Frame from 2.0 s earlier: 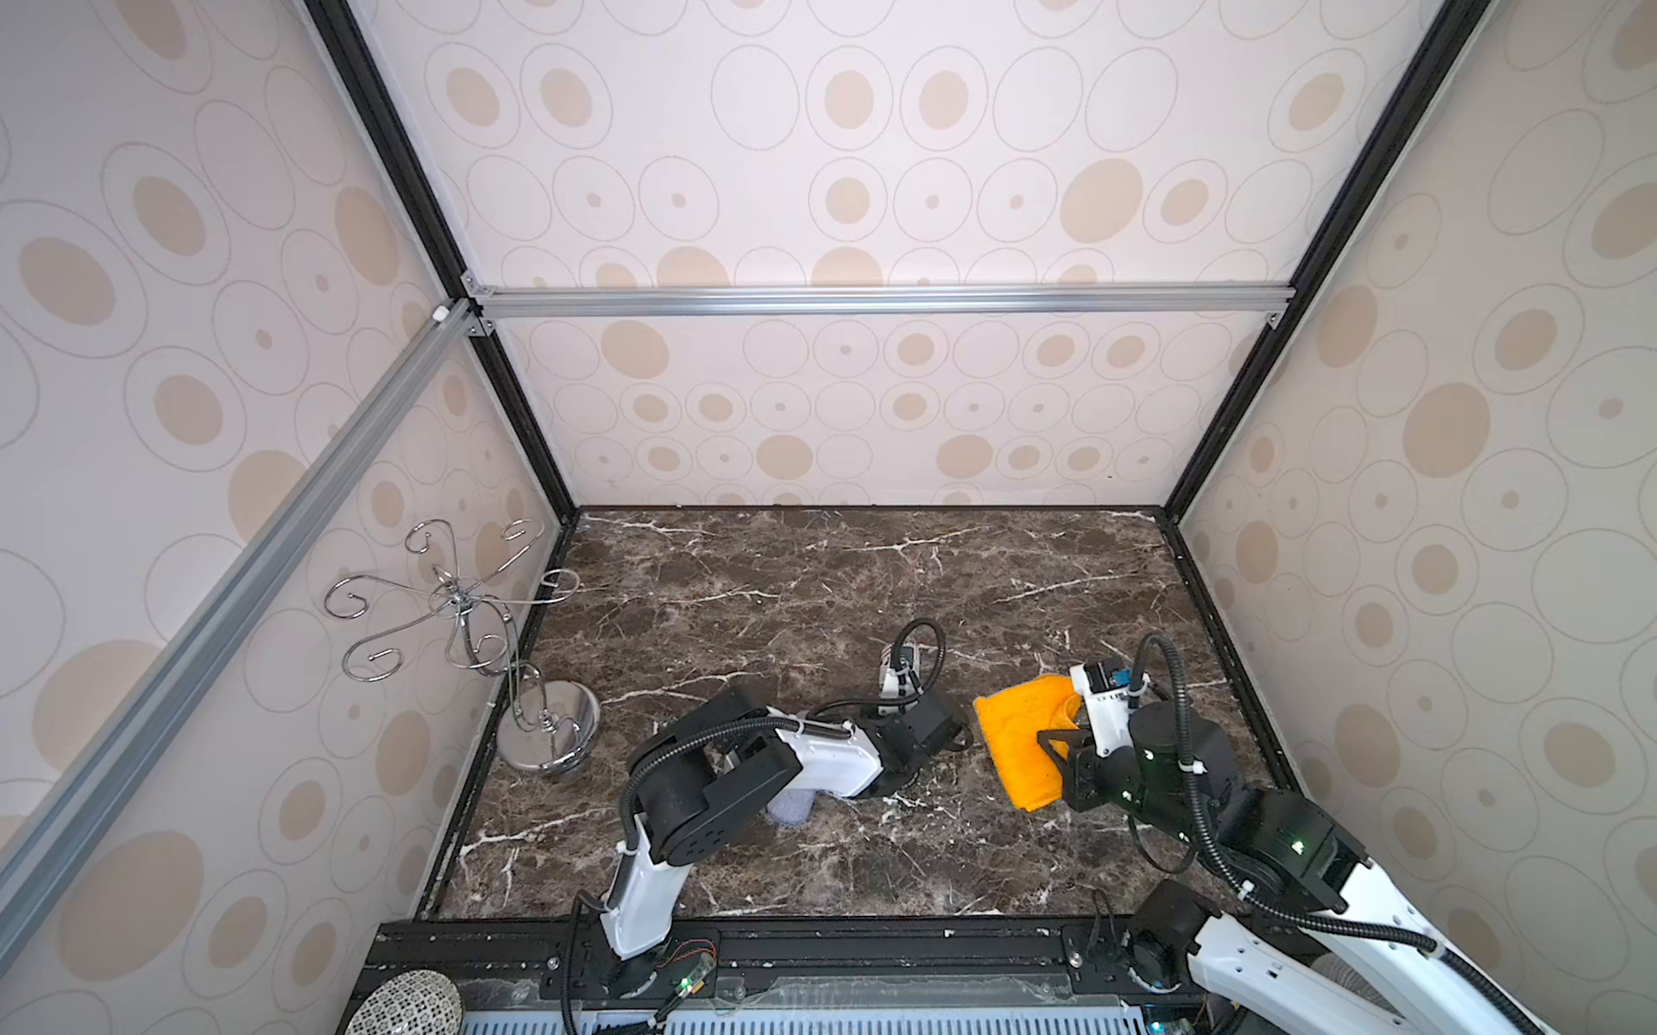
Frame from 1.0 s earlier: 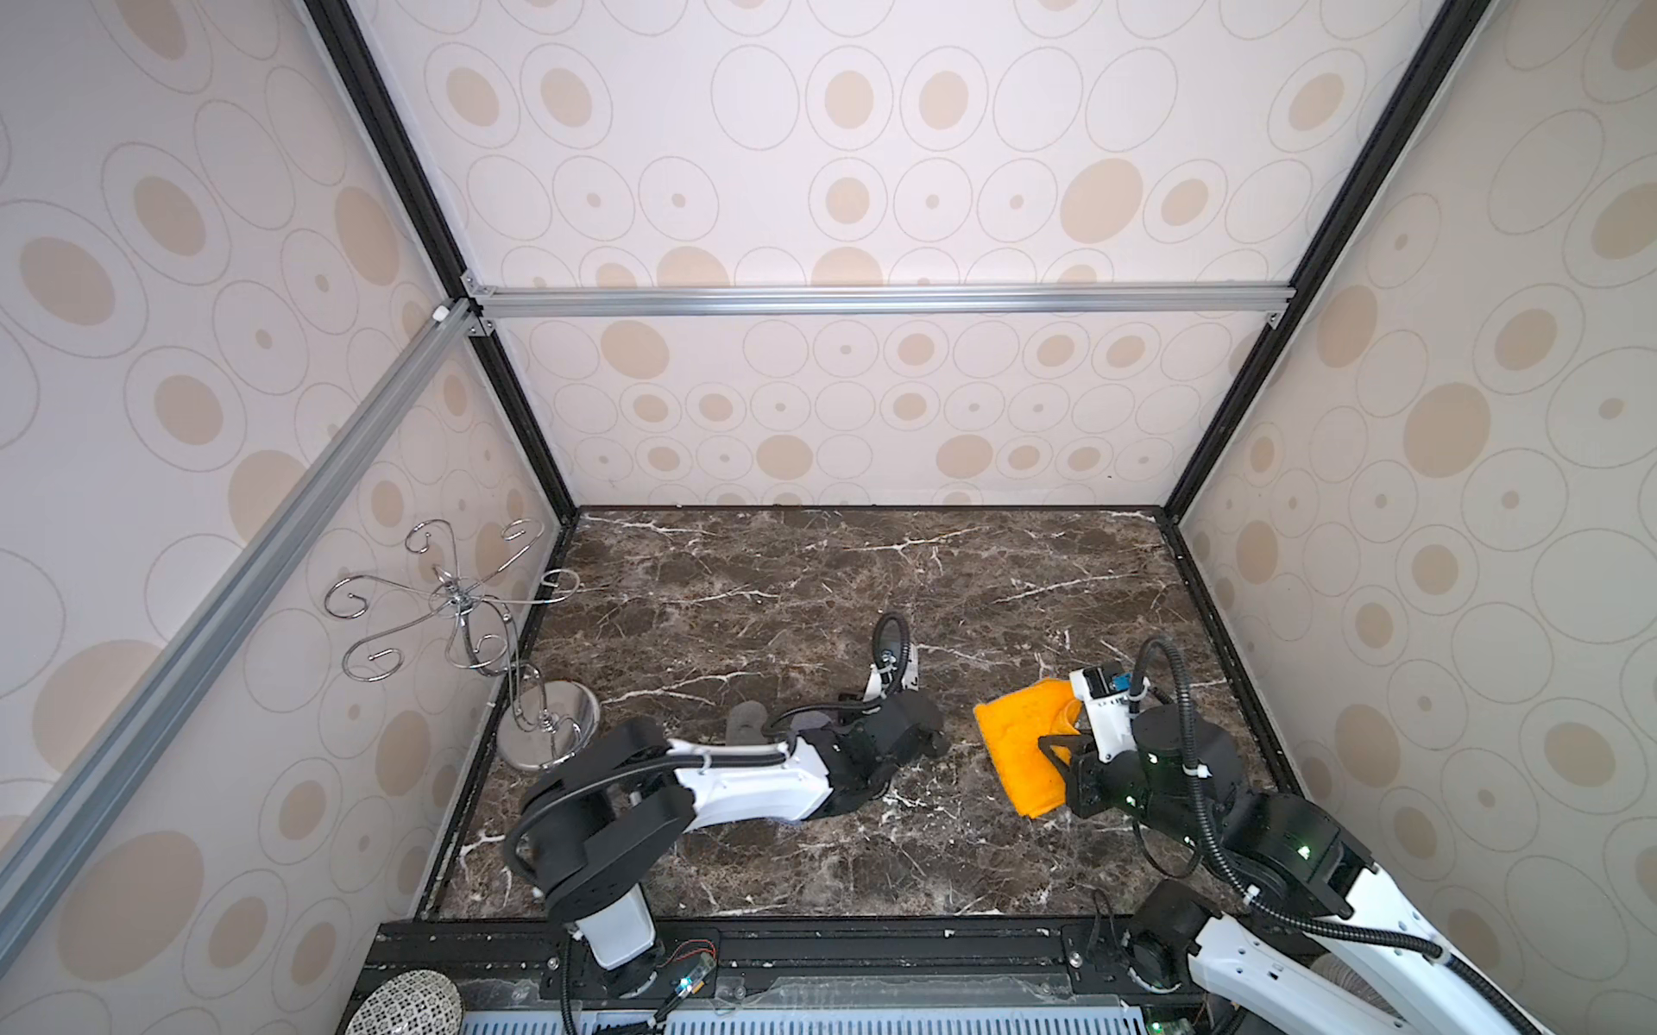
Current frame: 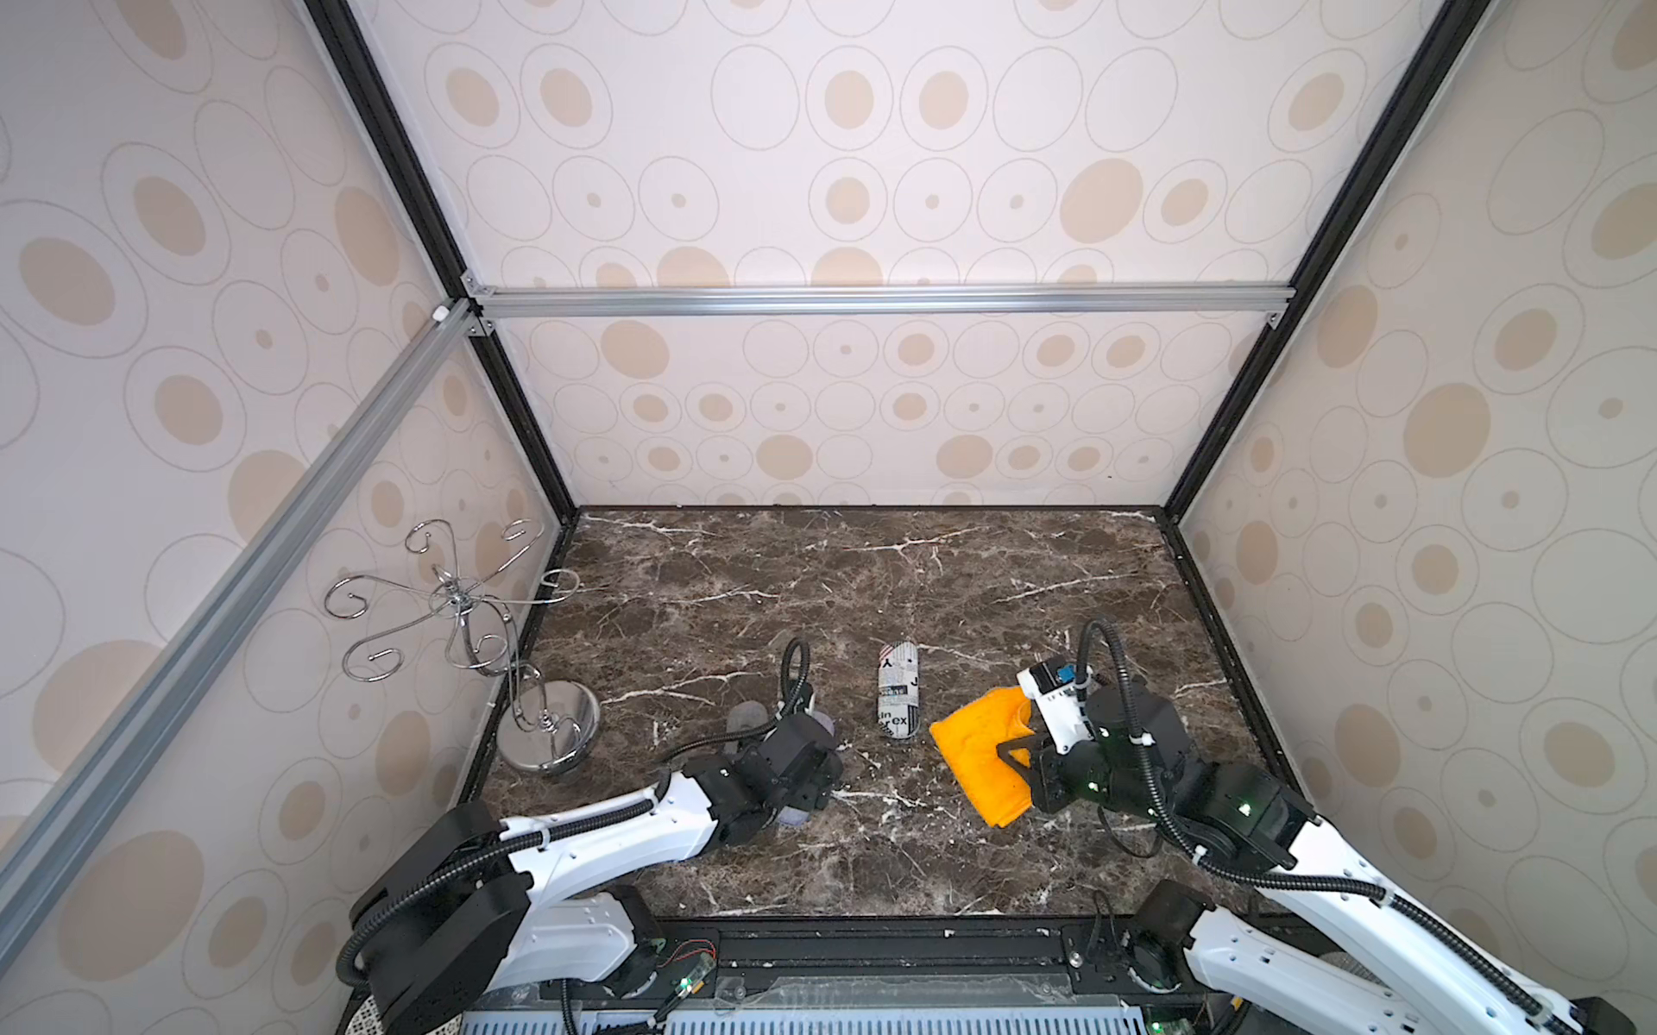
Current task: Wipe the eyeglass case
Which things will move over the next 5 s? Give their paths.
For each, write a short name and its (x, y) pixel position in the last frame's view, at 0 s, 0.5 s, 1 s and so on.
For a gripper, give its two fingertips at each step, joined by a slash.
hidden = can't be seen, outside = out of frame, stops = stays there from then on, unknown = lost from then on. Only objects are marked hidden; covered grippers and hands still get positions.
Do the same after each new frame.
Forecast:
lavender eyeglass case: (800, 771) (803, 772) (814, 772) (828, 768) (868, 764) (904, 766) stops
orange cloth: (986, 753) (986, 753) (987, 752) (988, 749) (977, 735) (958, 732) (945, 745) (955, 727) stops
left gripper: (831, 781)/(790, 802) (835, 791)/(794, 808) (839, 793)/(802, 808) (844, 788)/(814, 802) (869, 780)/(860, 796) (890, 774)/(907, 792) (896, 774)/(914, 792) stops
right gripper: (997, 745)/(1002, 756) (997, 745)/(1002, 756) (997, 744)/(1002, 754) (997, 741)/(1002, 752) (985, 726)/(990, 736) (963, 722)/(969, 732) (945, 735)/(950, 745) (966, 719)/(971, 730) stops

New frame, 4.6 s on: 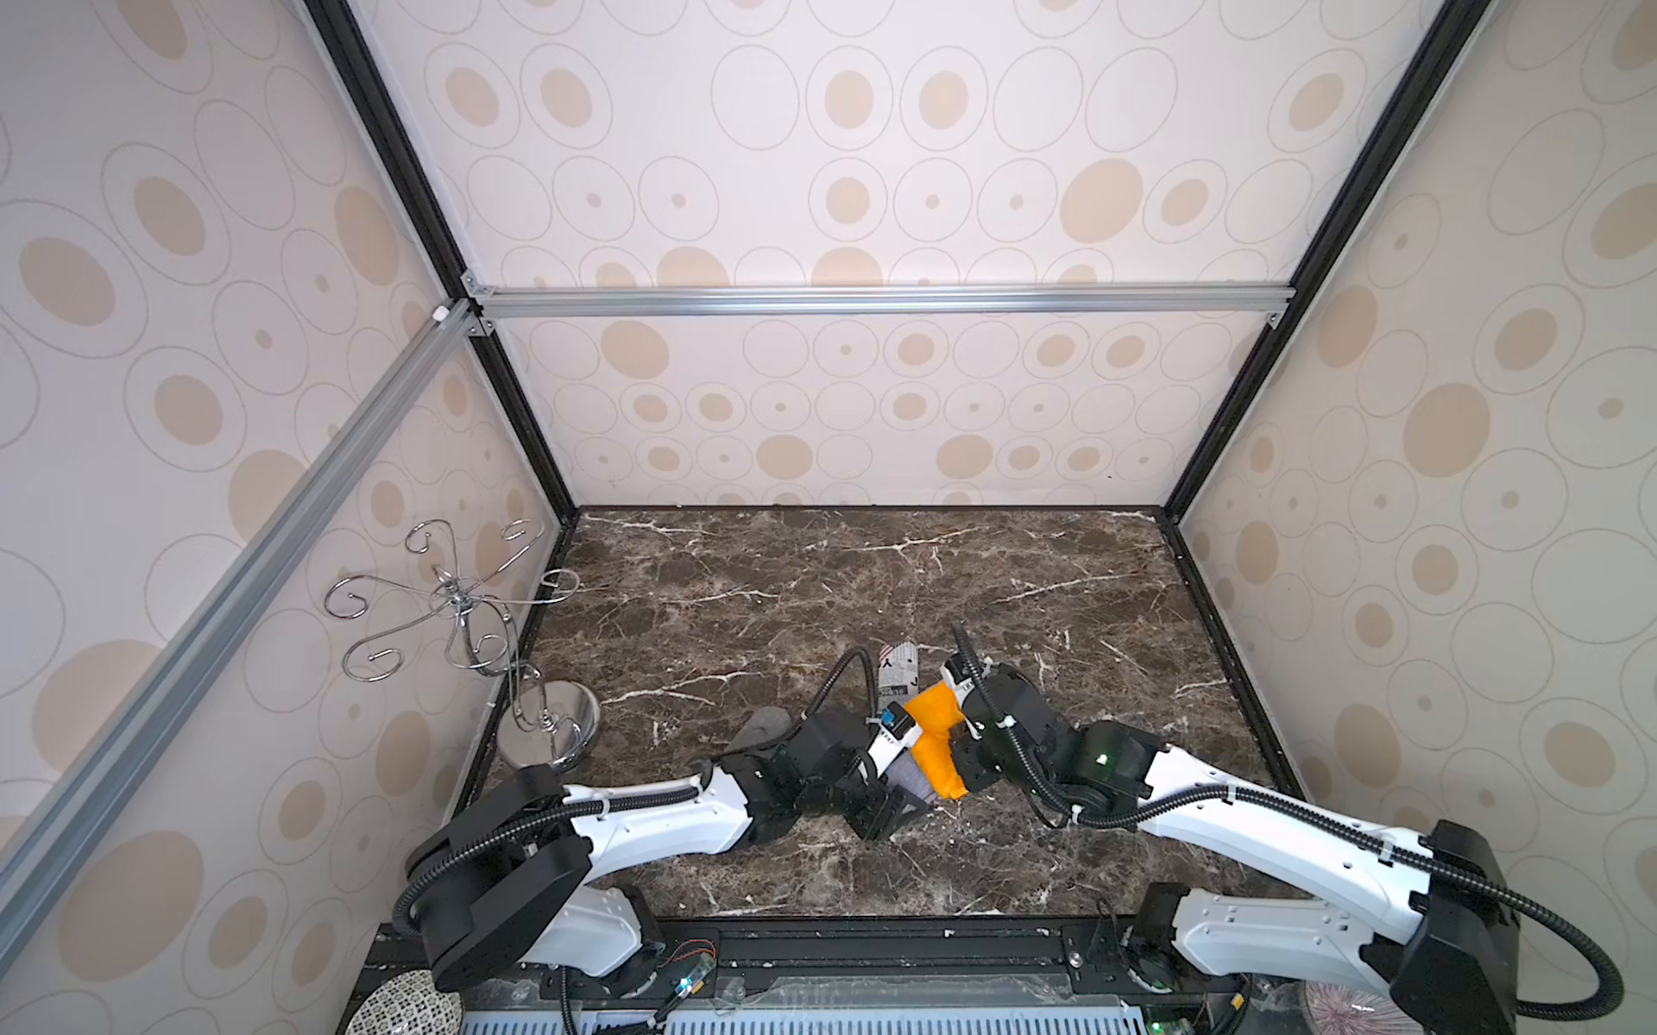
lavender eyeglass case: (914, 771) (916, 770) (918, 769) (916, 771) (916, 768) (914, 771) (911, 771) (909, 742) (910, 708) stops
orange cloth: (942, 737) (952, 727) (962, 716) (937, 730) (963, 712) (929, 740) (922, 750) (945, 736) (974, 735) (957, 749) (953, 756)
left gripper: (898, 781)/(916, 802) (898, 780)/(916, 802) (898, 779)/(916, 802) (898, 781)/(916, 805) (898, 779)/(916, 802) (896, 784)/(914, 807) (896, 784)/(914, 807) (890, 764)/(912, 782) (898, 723)/(923, 740) stops

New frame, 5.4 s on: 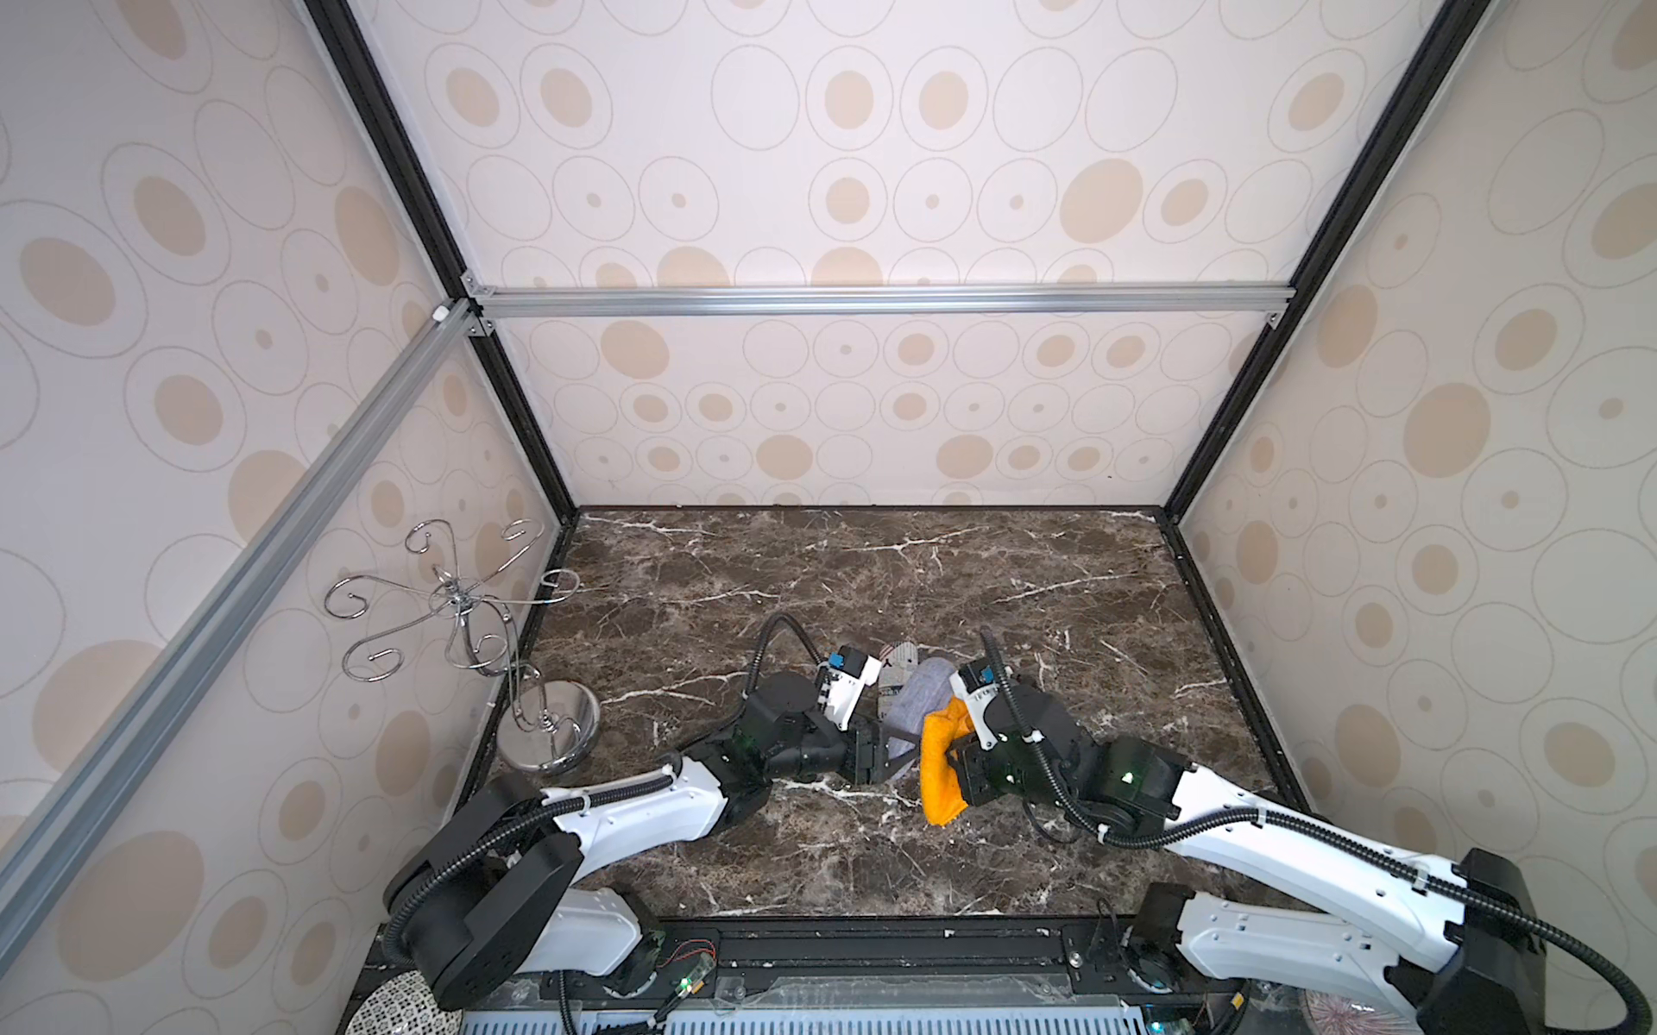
lavender eyeglass case: (916, 714) (921, 721) (926, 714) (931, 701) (929, 706) (924, 728) (924, 742) (933, 760) (942, 772) stops
orange cloth: (950, 761) (974, 735) (991, 719) (961, 737) (955, 738) (981, 703) (998, 706) (998, 694) (978, 704) stops
left gripper: (898, 730)/(922, 745) (907, 736)/(933, 754) (911, 731)/(937, 747) (913, 726)/(939, 739) (912, 732)/(938, 747) (907, 752)/(933, 771) (902, 764)/(928, 784) (909, 776)/(931, 801) stops
right gripper: (945, 748)/(950, 758) (969, 728)/(974, 739) (986, 714)/(991, 724) (966, 732)/(969, 743) (963, 735)/(966, 746) (990, 701)/(991, 714) (998, 695)/(1002, 705) (997, 683)/(1002, 693) (981, 693)/(986, 704) (977, 703)/(983, 713) (974, 705)/(982, 716)

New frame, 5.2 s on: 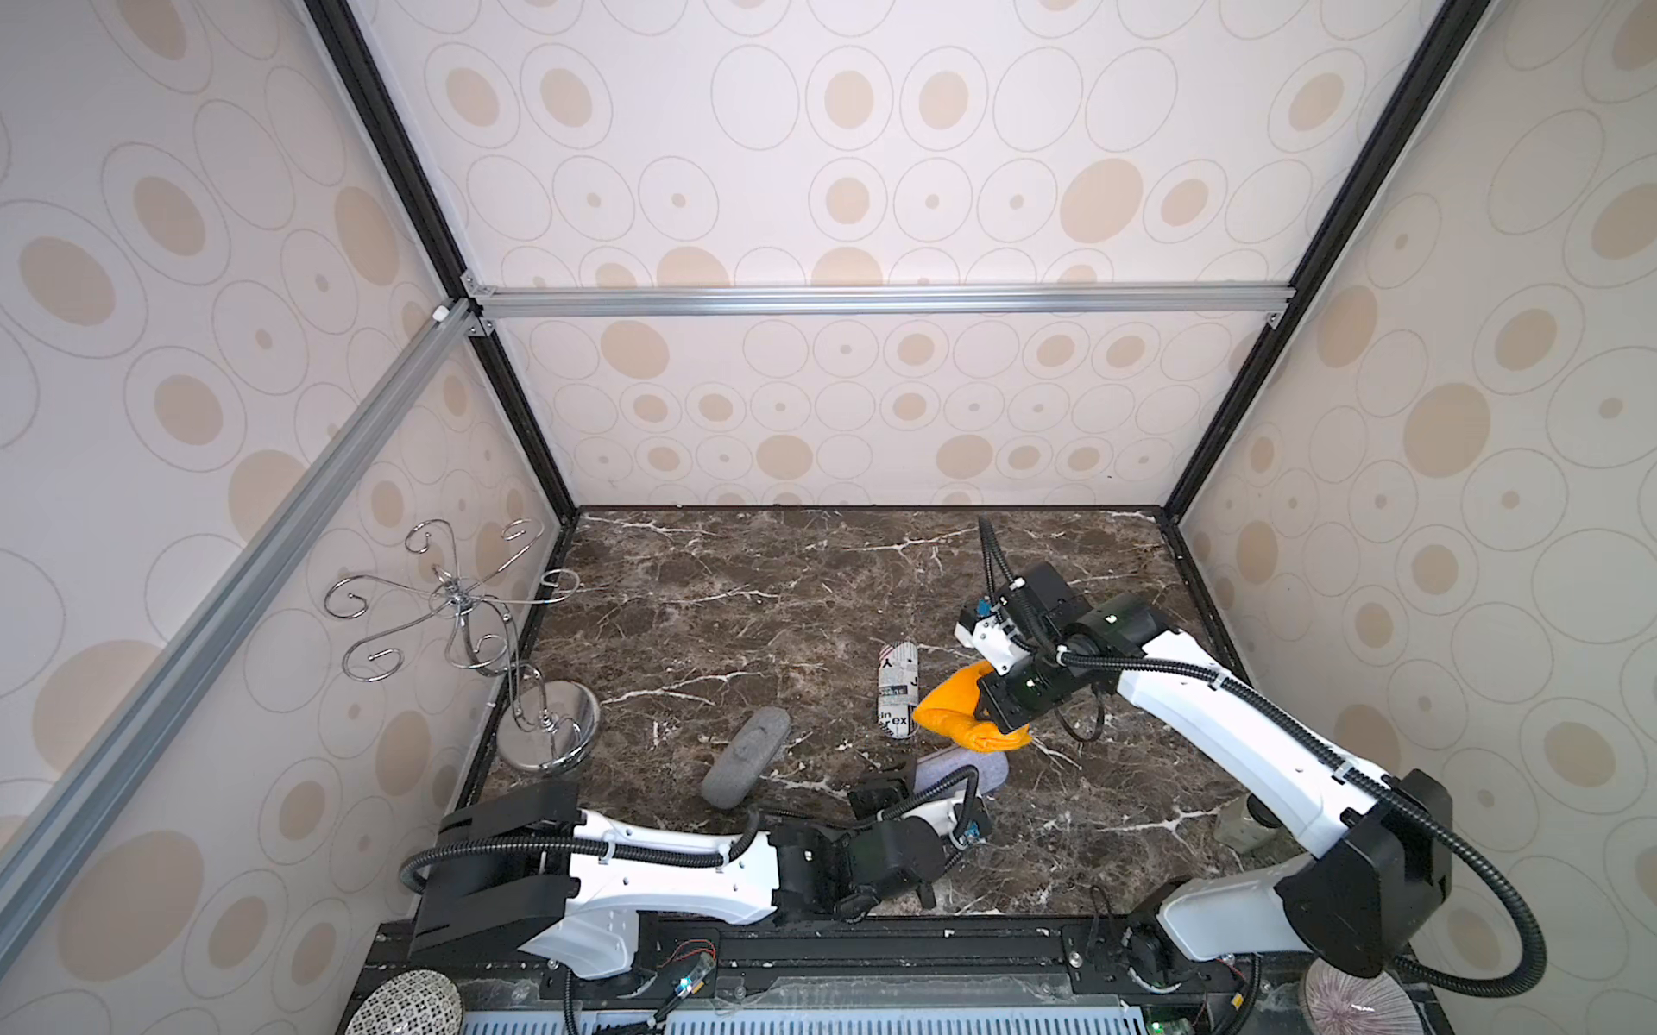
lavender eyeglass case: (953, 776) (955, 774) (937, 776) (884, 760) (847, 761) (832, 773) stops
orange cloth: (971, 709) (909, 727) (976, 704) (991, 733) (998, 750) stops
left gripper: (916, 779)/(942, 802) (916, 776)/(942, 802) (898, 779)/(924, 802) (856, 774)/(885, 789) (827, 778)/(858, 788) (816, 787)/(851, 796) (810, 794)/(853, 802) (823, 809)/(868, 818) (861, 821)/(900, 835) (893, 807)/(922, 825) (863, 766)/(874, 797)
right gripper: (973, 706)/(981, 717) (909, 719)/(916, 730) (979, 701)/(984, 712) (996, 729)/(1000, 739) (1006, 745)/(1008, 756) stops

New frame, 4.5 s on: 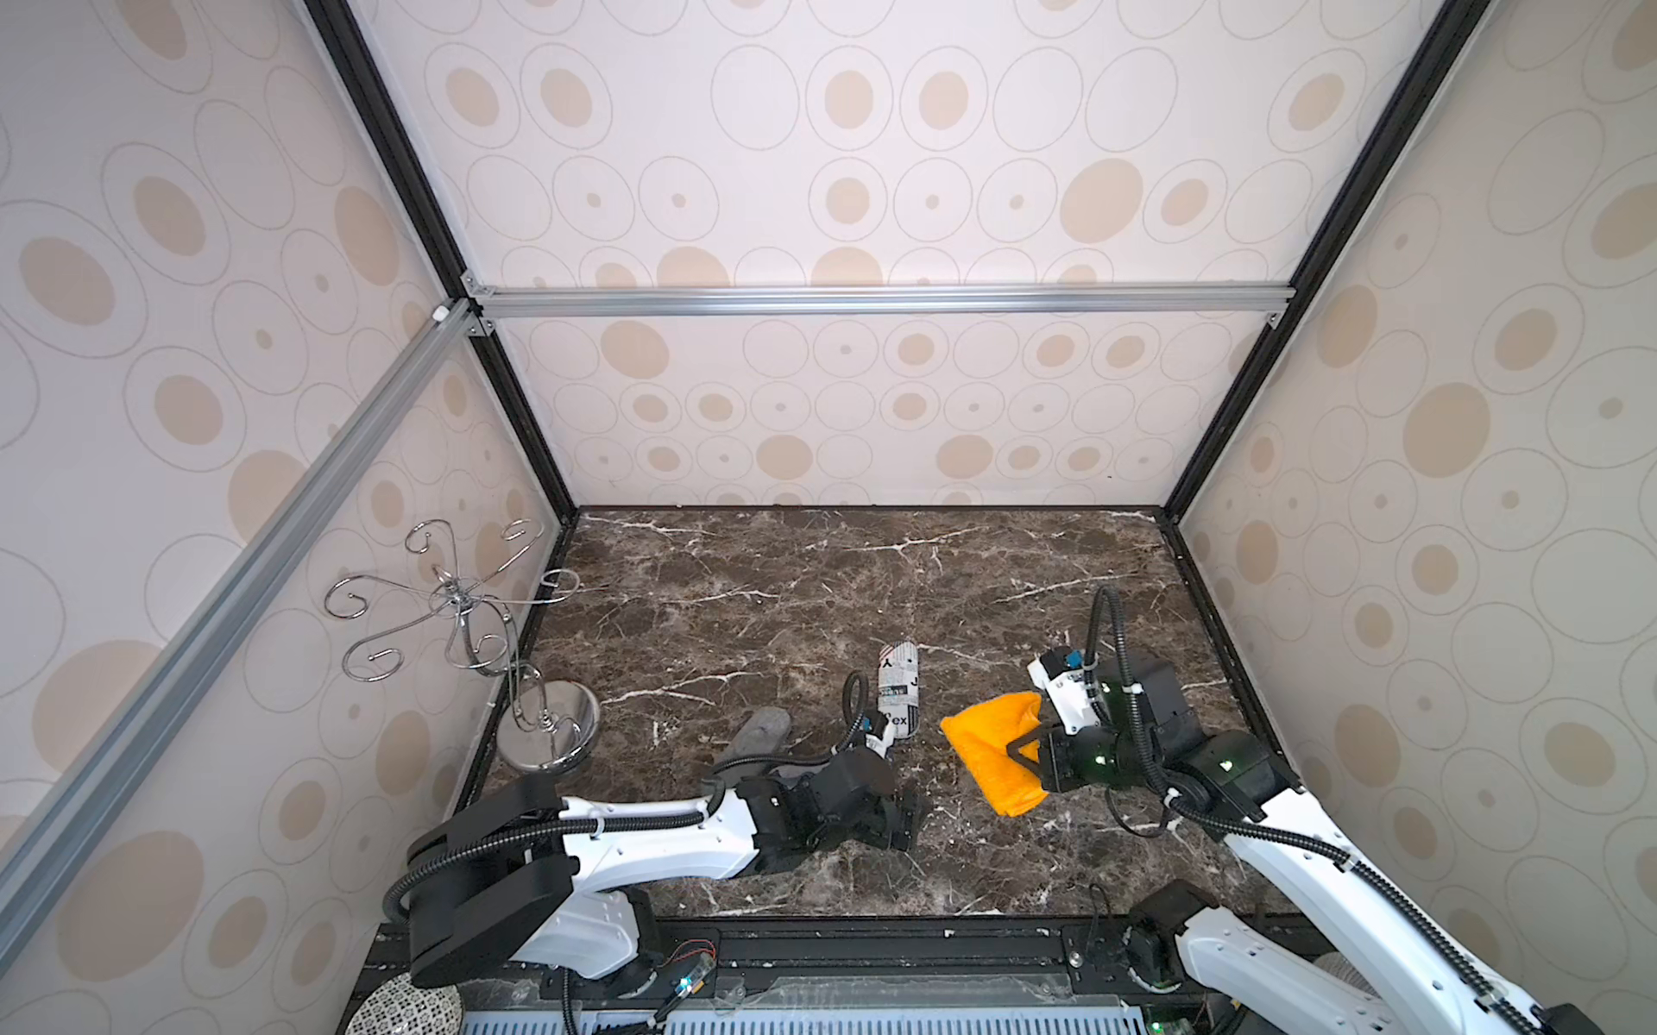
lavender eyeglass case: (828, 781) (833, 784) (833, 782) (832, 780) (836, 782) (843, 787) (869, 797) (894, 805) stops
orange cloth: (999, 750) (999, 753) (998, 753) (997, 753) (990, 758) (978, 765) (958, 761) (931, 762) (914, 770) (912, 765) (926, 750)
left gripper: (893, 807)/(922, 825) (863, 766)/(874, 797) (843, 768)/(857, 798) (825, 779)/(848, 807) (821, 788)/(847, 812) (824, 794)/(852, 816) (850, 804)/(875, 825) (876, 811)/(898, 833) stops
right gripper: (1004, 743)/(1010, 753) (1007, 745)/(1010, 755) (1006, 746)/(1010, 756) (1005, 747)/(1010, 758) (998, 752)/(1003, 762) (986, 758)/(991, 768) (961, 751)/(966, 761) (931, 747)/(936, 757) (915, 757)/(920, 767) (919, 753)/(924, 764) (938, 742)/(943, 752)

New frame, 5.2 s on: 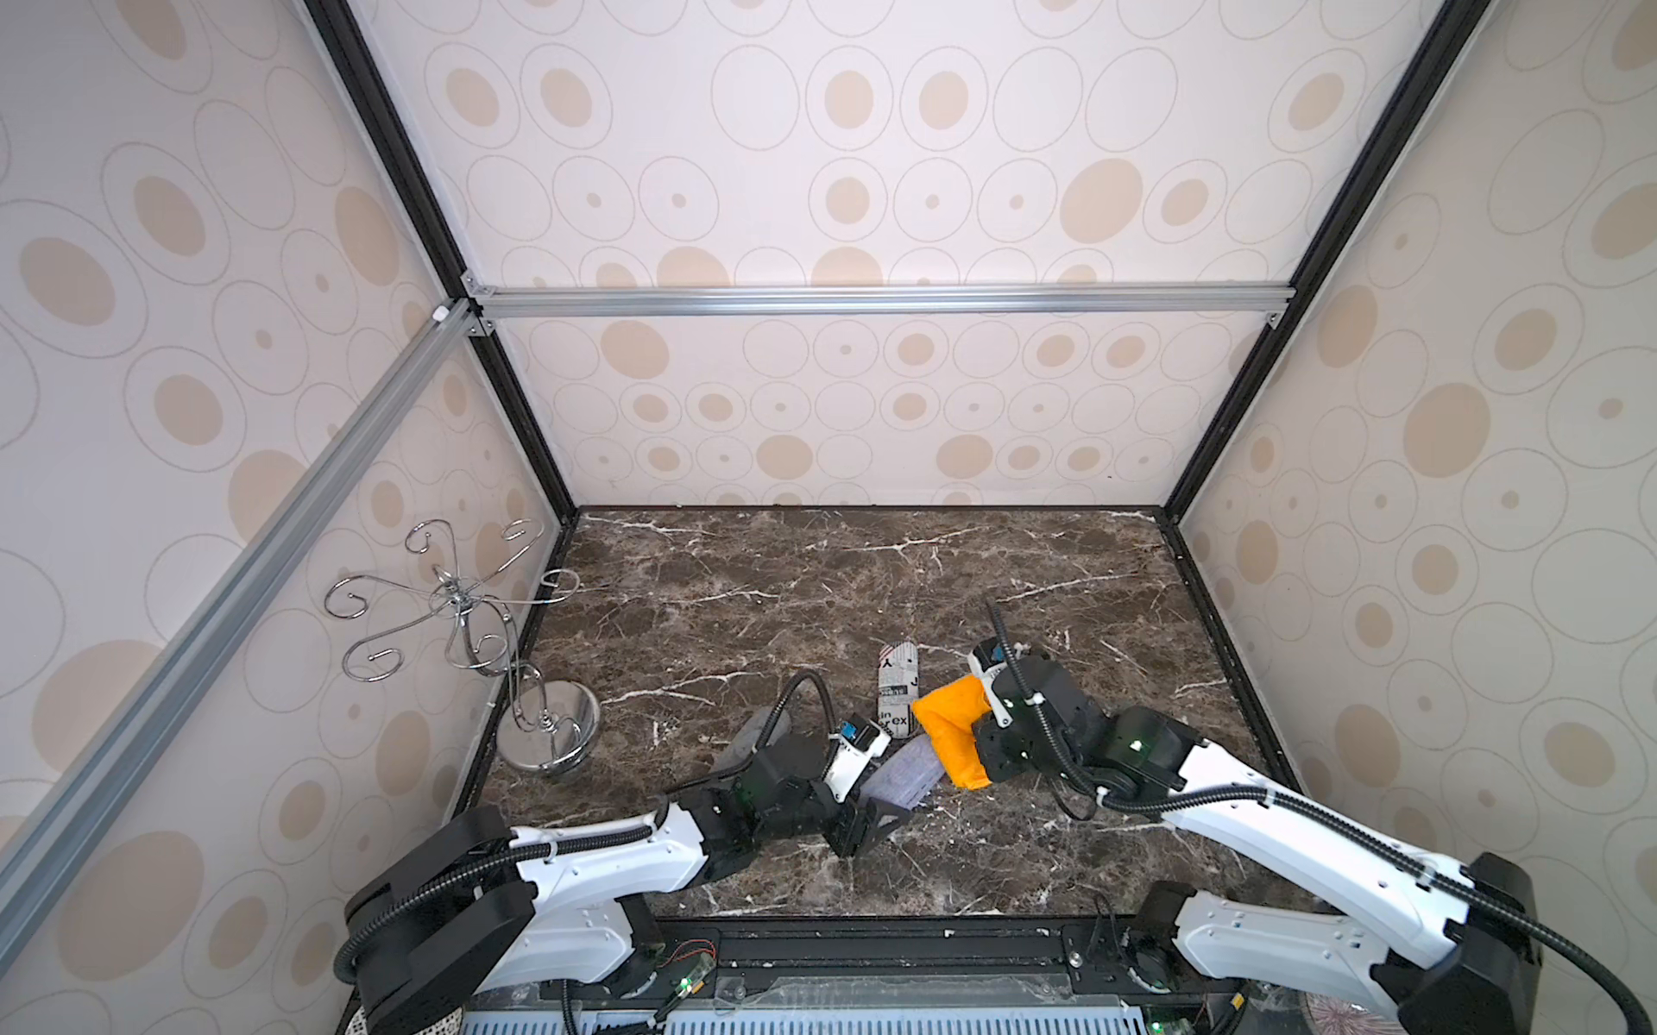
lavender eyeglass case: (898, 781) (878, 779) (883, 763) (891, 744) (906, 737) (916, 737) (912, 746) (913, 754) (912, 760) (918, 755) (909, 766)
orange cloth: (955, 730) (898, 766) (919, 737) (968, 744) (950, 775) (976, 743) (937, 799) (967, 756) (939, 794) (981, 739) (980, 730)
left gripper: (878, 794)/(901, 818) (862, 789)/(886, 810) (867, 774)/(893, 789) (876, 756)/(903, 771) (891, 746)/(920, 762) (896, 750)/(924, 766) (896, 757)/(924, 772) (892, 768)/(920, 786) (893, 773)/(923, 789) (899, 772)/(928, 789) (892, 781)/(920, 801)
right gripper: (971, 724)/(976, 735) (914, 756)/(919, 766) (932, 730)/(937, 740) (978, 732)/(983, 743) (948, 758)/(953, 768) (976, 730)/(981, 740) (933, 781)/(938, 792) (964, 740)/(969, 750) (936, 775)/(941, 785) (981, 724)/(986, 735) (975, 717)/(980, 727)

